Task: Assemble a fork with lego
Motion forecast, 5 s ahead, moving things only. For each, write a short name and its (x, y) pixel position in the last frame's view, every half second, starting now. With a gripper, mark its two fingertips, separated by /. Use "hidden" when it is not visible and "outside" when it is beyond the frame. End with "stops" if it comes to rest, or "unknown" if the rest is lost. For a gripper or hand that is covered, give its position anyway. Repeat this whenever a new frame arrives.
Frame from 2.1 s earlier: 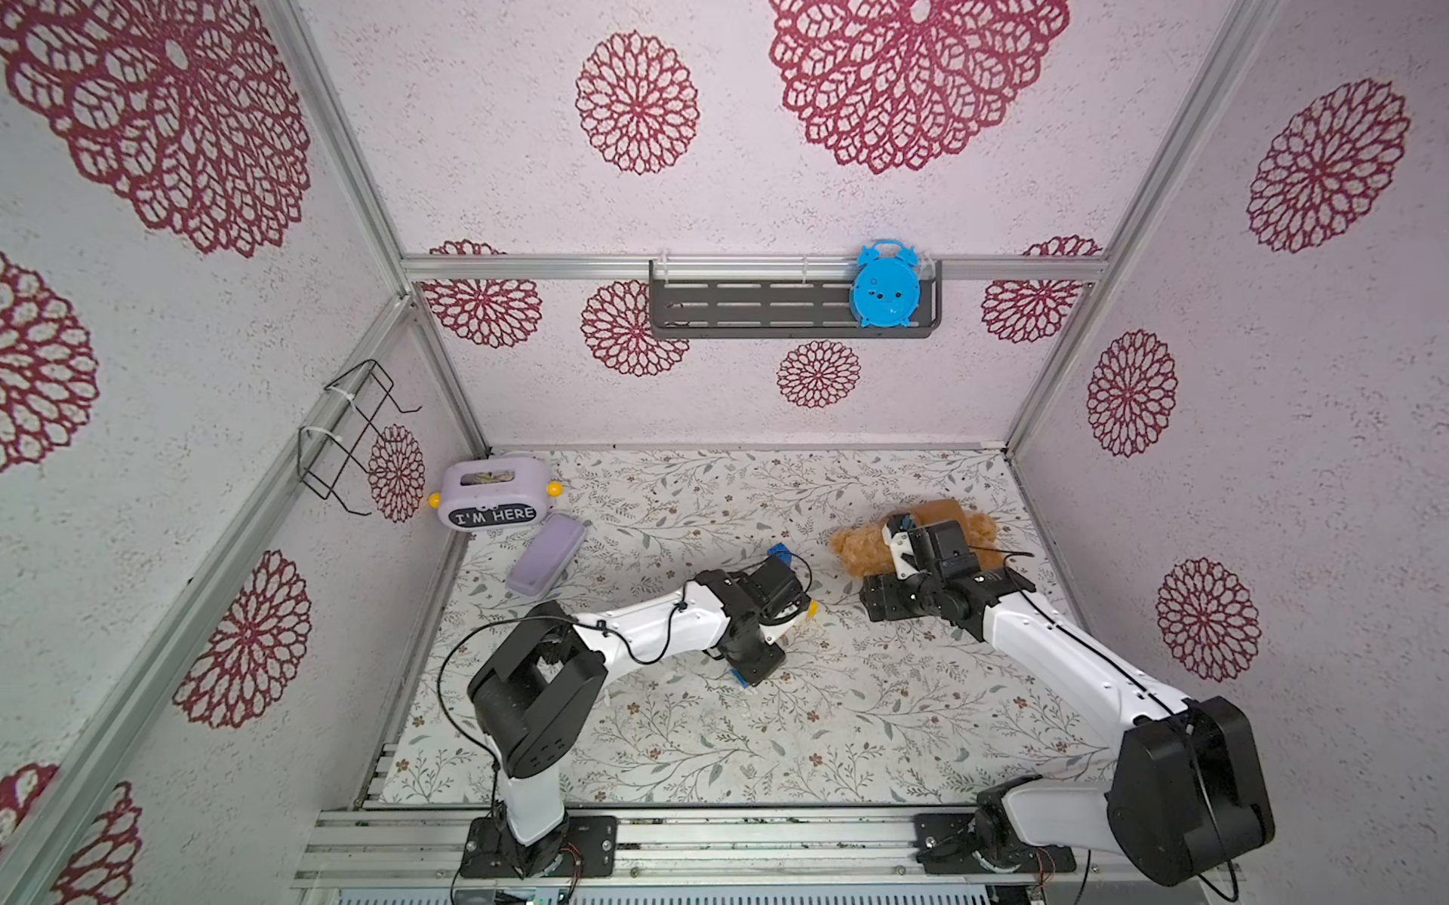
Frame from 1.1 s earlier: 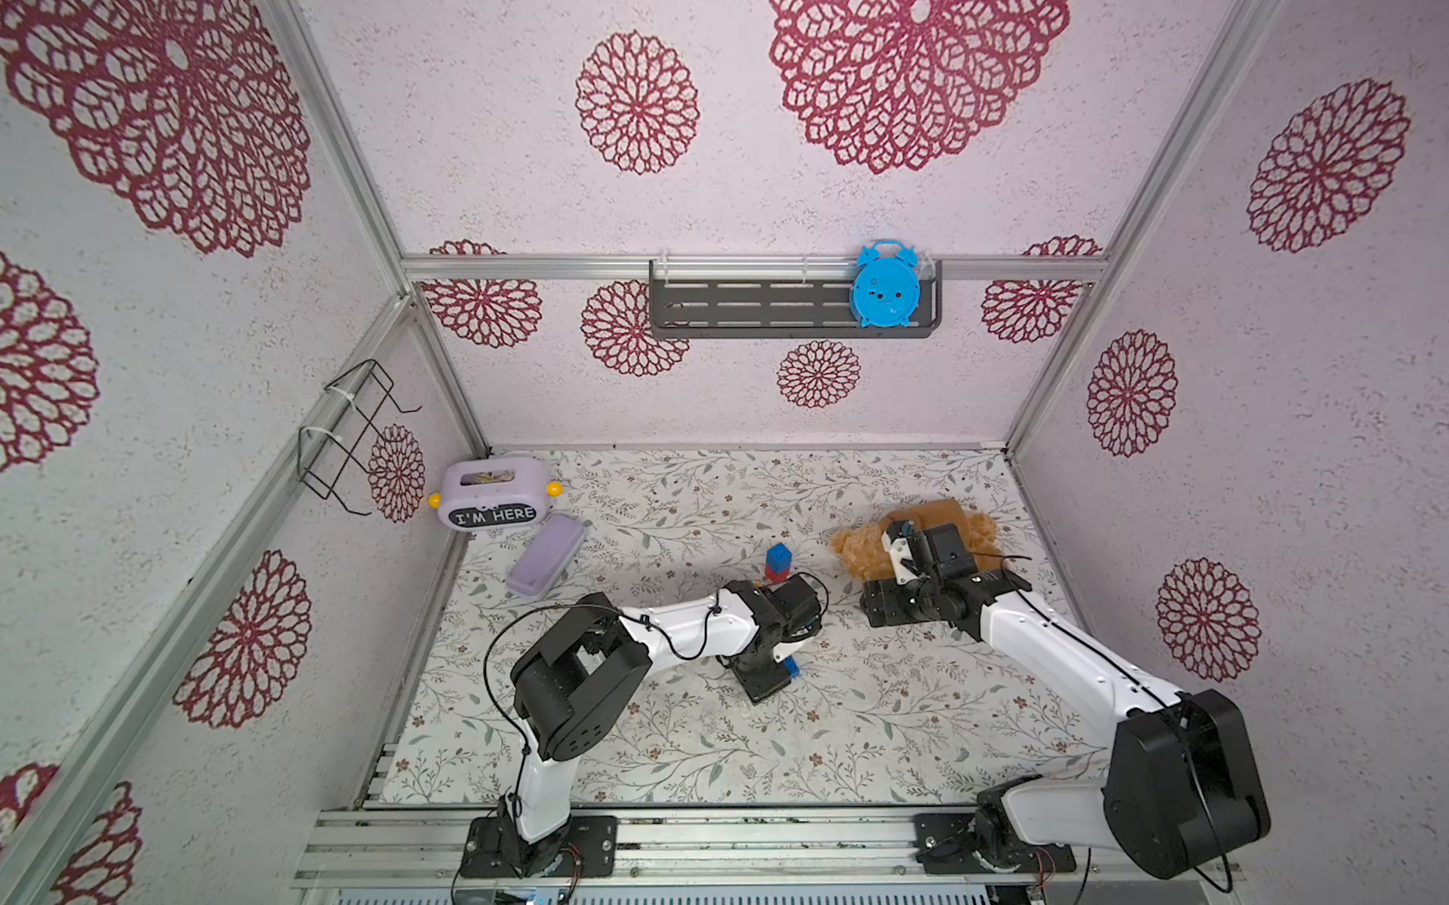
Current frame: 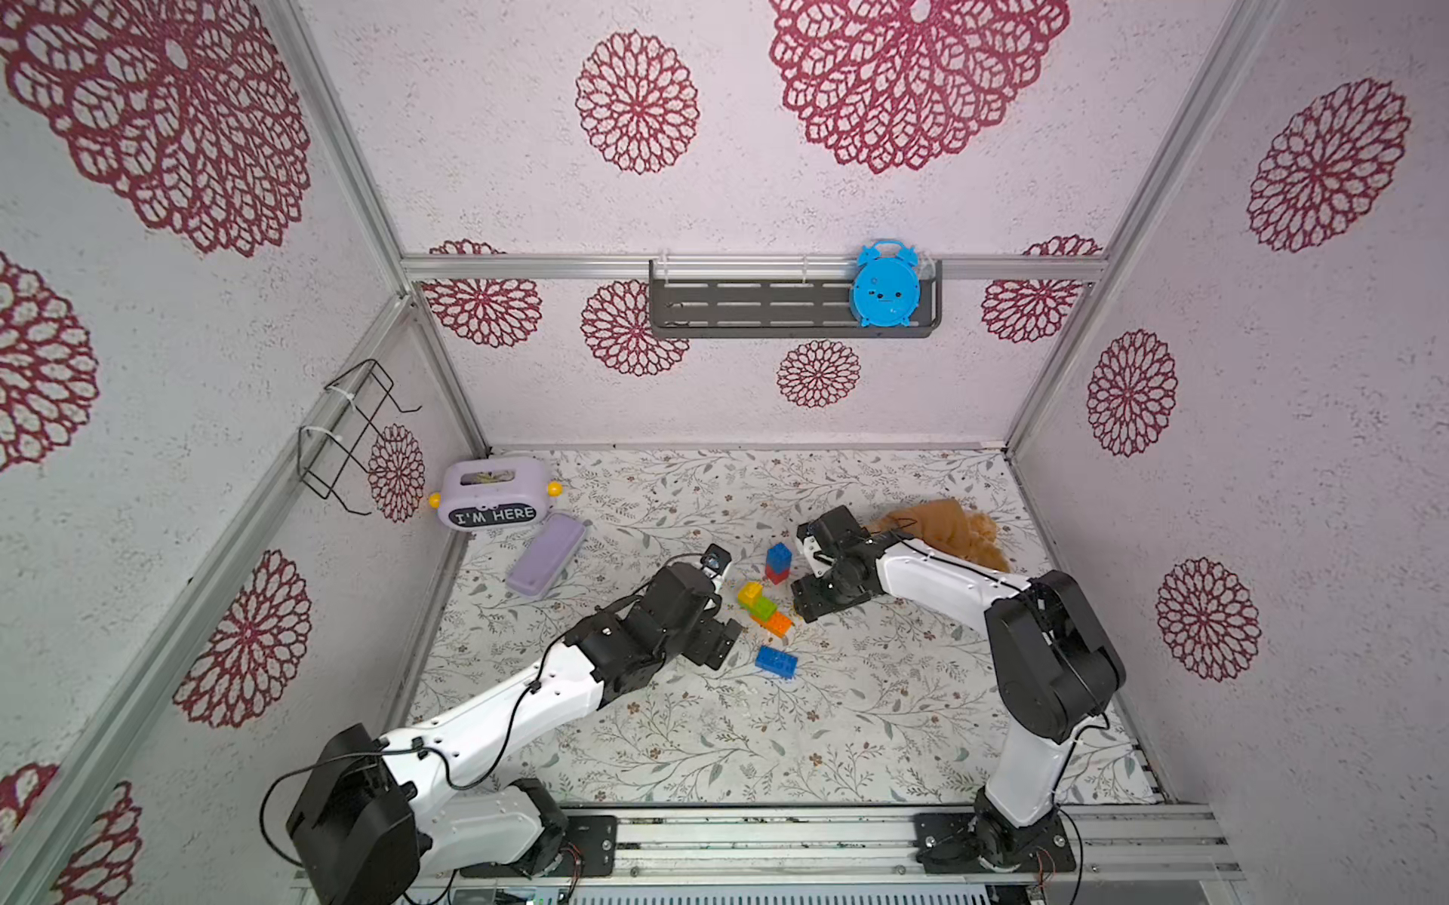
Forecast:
flat blue lego brick: (777, 661) (777, 661) (777, 662) (778, 664) (779, 665) (779, 665) (780, 666) (782, 667) (778, 663) (770, 656) (805, 652)
small yellow lego brick: hidden hidden hidden hidden (766, 656) (767, 656) (768, 656) (771, 656) (768, 651) (760, 642) (795, 637)
robot's left gripper: (680, 592)/(732, 625) (661, 585)/(718, 613) (626, 577)/(688, 598) (618, 596)/(679, 622) (622, 601)/(681, 629) stops
robot's right gripper: (798, 609)/(834, 596) (798, 610)/(816, 602) (799, 602)/(812, 591) (768, 663)/(774, 647) (767, 658)/(773, 641) (771, 662)/(776, 645) (771, 662)/(776, 645) (774, 663)/(779, 646) (776, 666)/(781, 649) (764, 664)/(768, 647) (793, 671)/(799, 655)

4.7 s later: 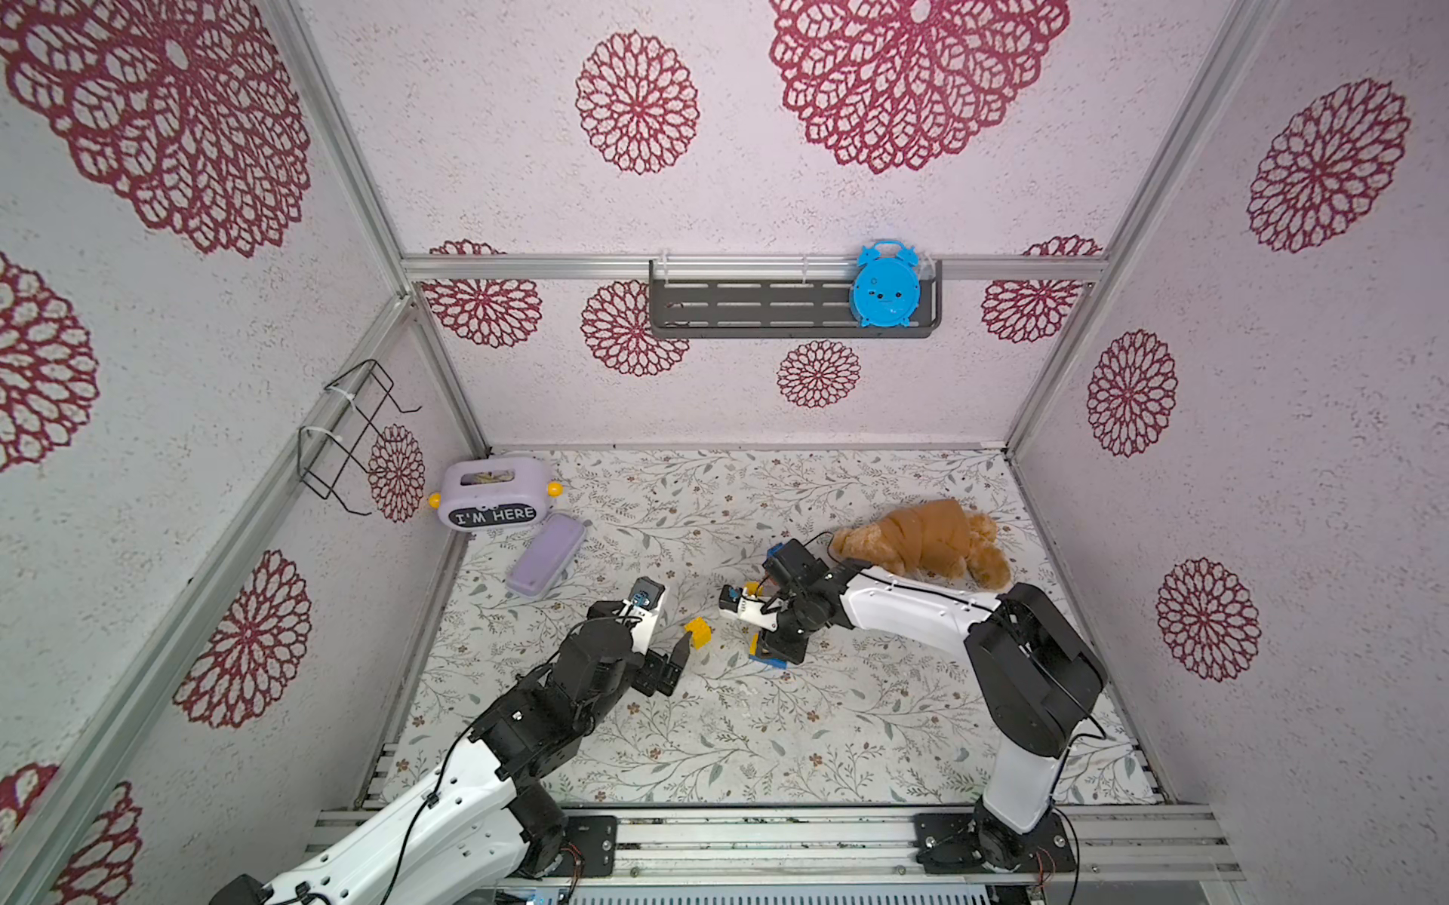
flat blue lego brick: (770, 656) (823, 650) (849, 633) (853, 632) (851, 631) hidden hidden hidden (829, 618) stops
small yellow lego brick: (758, 640) (813, 635) hidden (847, 618) (844, 615) (840, 618) hidden hidden (840, 615) stops
robot's right gripper: (763, 657)/(768, 641) (814, 663)/(822, 648) (839, 625)/(855, 615) (849, 650)/(888, 635) (838, 654)/(873, 640) (815, 662)/(842, 649) (788, 646)/(816, 631) (808, 620)/(832, 597) (810, 625)/(824, 597) (810, 628)/(820, 606) (816, 633)/(827, 608)

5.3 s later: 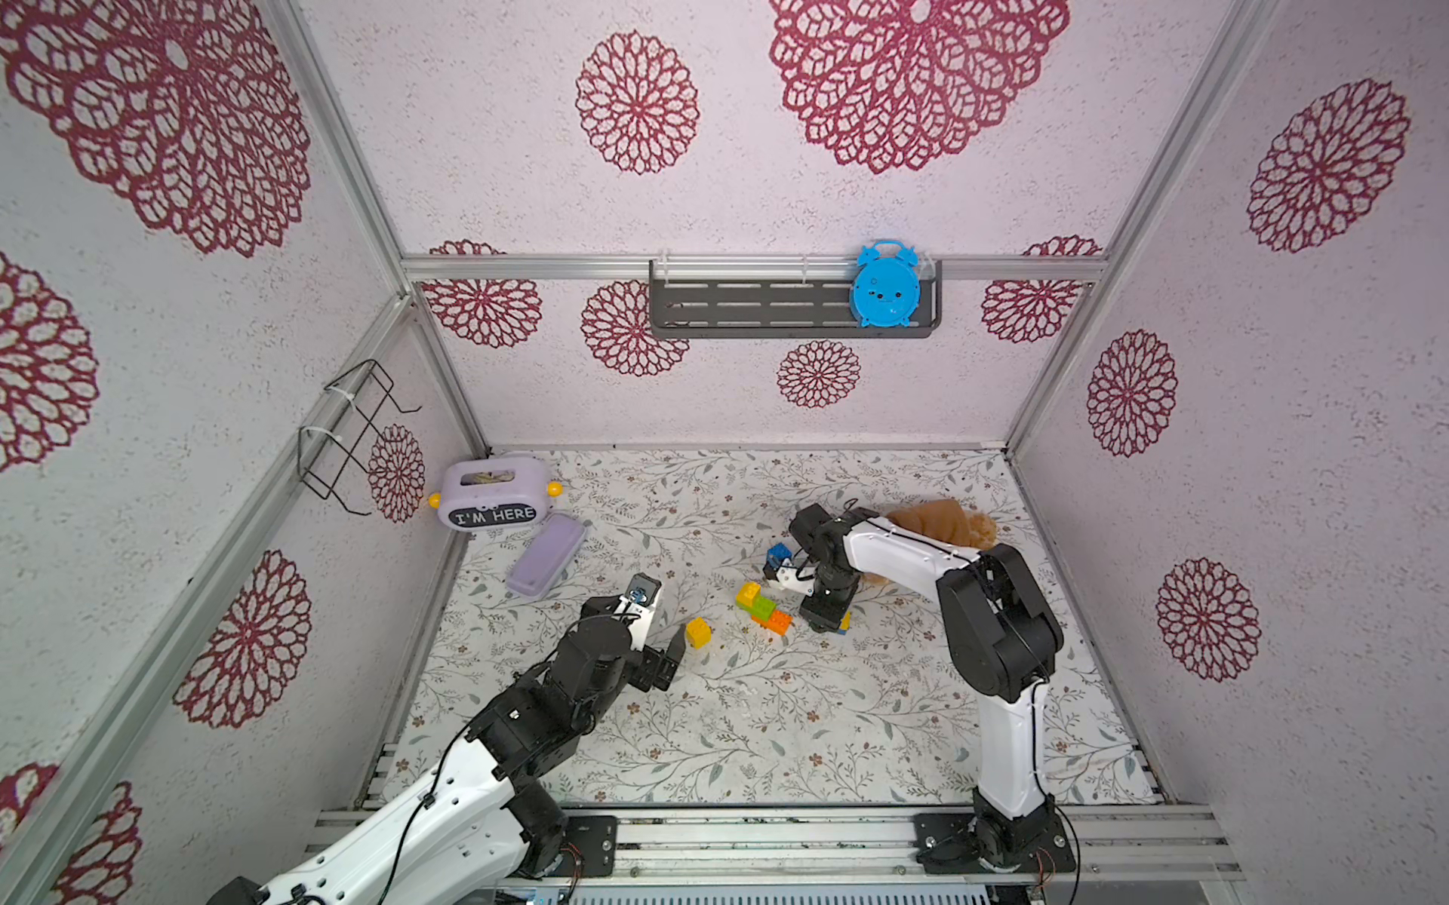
flat blue lego brick: (831, 618) (832, 618) (833, 618) (833, 619) (820, 622) (802, 624) (794, 622) (792, 622) (787, 620) (800, 624) (817, 628)
small yellow lego brick: (842, 615) (844, 614) (844, 613) (843, 614) (831, 616) (813, 618) (805, 618) (804, 618) (798, 616) (813, 619) (831, 624)
robot's right gripper: (819, 630)/(830, 608) (819, 611)/(834, 591) (814, 614)/(827, 596) (817, 619)/(826, 605) (807, 611)/(817, 596) (784, 628)/(792, 612) (777, 622)/(785, 606) (776, 623)/(785, 607) (771, 620)/(780, 605) (771, 619)/(780, 604) (801, 623)/(811, 609)

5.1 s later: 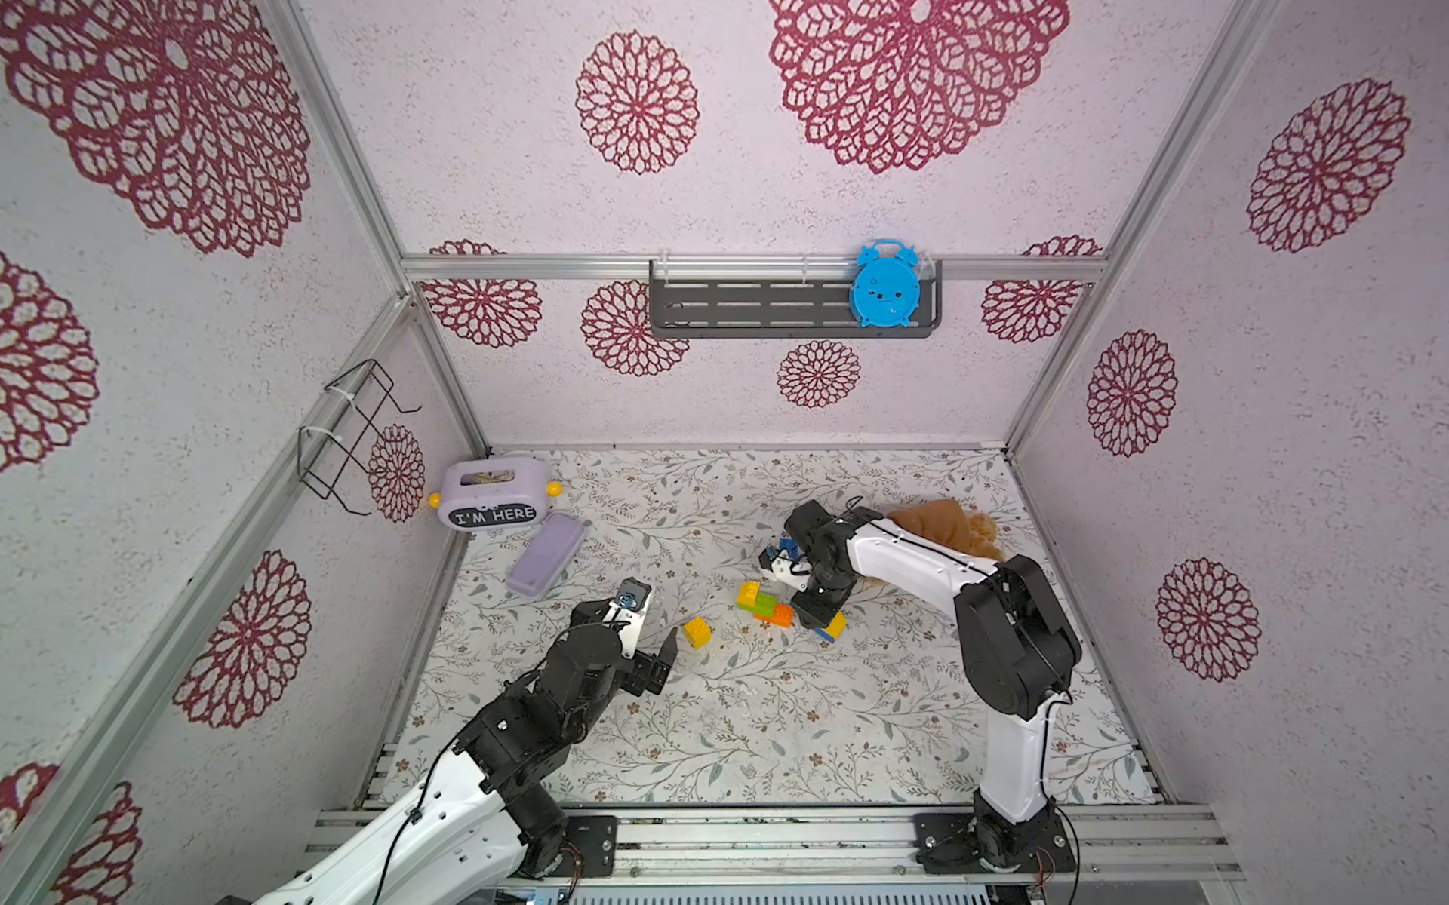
flat blue lego brick: (820, 629) (824, 637) (829, 644) (828, 639) (824, 624) (806, 612) (799, 607) (797, 613) stops
small yellow lego brick: (833, 624) (837, 633) (841, 641) (840, 637) (838, 622) (820, 609) (812, 604) (808, 609) stops
robot's right gripper: (806, 626)/(816, 612) (815, 645)/(827, 629) (816, 644)/(828, 627) (818, 644)/(828, 630) (808, 624)/(816, 608) (785, 606)/(790, 589) (788, 611)/(792, 594) (785, 614)/(789, 597) (781, 614)/(786, 597) stops

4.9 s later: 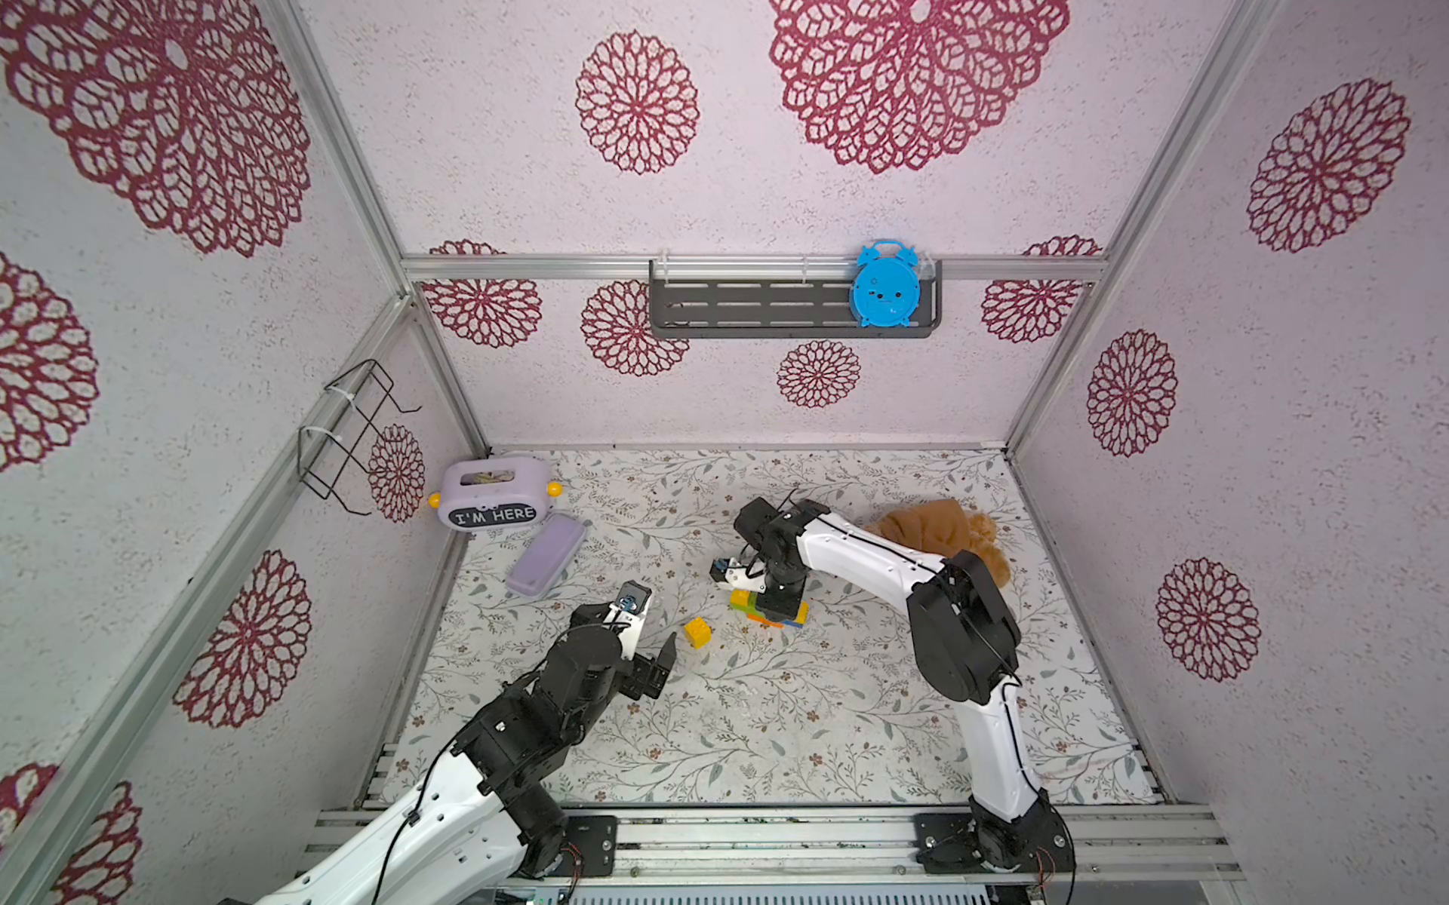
robot's left gripper: (614, 607)/(672, 636) (625, 609)/(682, 639) (624, 609)/(682, 639) (624, 609)/(682, 638) (622, 609)/(680, 638) (623, 609)/(681, 637) (605, 606)/(668, 624) (582, 610)/(647, 622) (588, 611)/(652, 625) (611, 608)/(672, 629) (683, 613)/(736, 639)
robot's right gripper: (774, 620)/(778, 603) (776, 621)/(780, 604) (777, 626)/(782, 610) (776, 626)/(781, 610) (783, 619)/(791, 604) (798, 638)/(814, 612) (773, 574)/(804, 550) (687, 630)/(720, 609) (687, 634)/(709, 620) (716, 608)/(730, 594) (798, 604)/(810, 591)

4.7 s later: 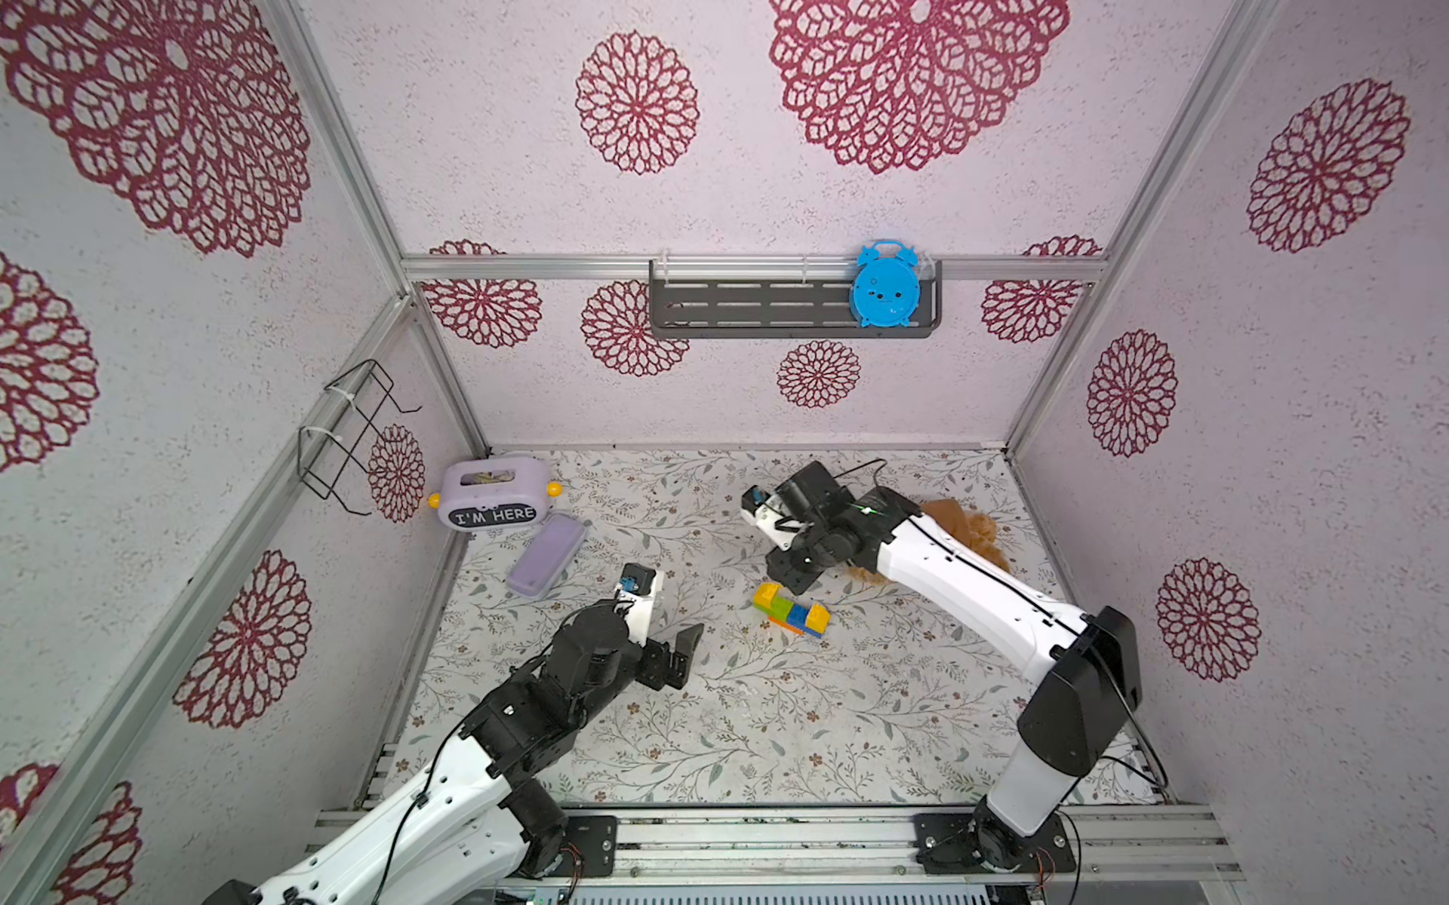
robot's left gripper: (642, 604)/(700, 628) (694, 616)/(745, 644) (694, 624)/(745, 651) (694, 624)/(745, 651) (693, 624)/(744, 652) (691, 622)/(742, 650) (684, 615)/(737, 642) (667, 606)/(722, 629) (707, 543)/(764, 556) (760, 535)/(807, 539) (769, 546)/(799, 550)
robot's right gripper: (771, 576)/(784, 562) (792, 604)/(803, 590) (788, 611)/(797, 597) (786, 610)/(794, 595) (786, 611)/(793, 596) (788, 619)/(795, 604) (798, 609)/(806, 594) (811, 630)/(830, 602) (864, 550)/(917, 527) (900, 567)/(961, 566) (903, 572)/(964, 572)

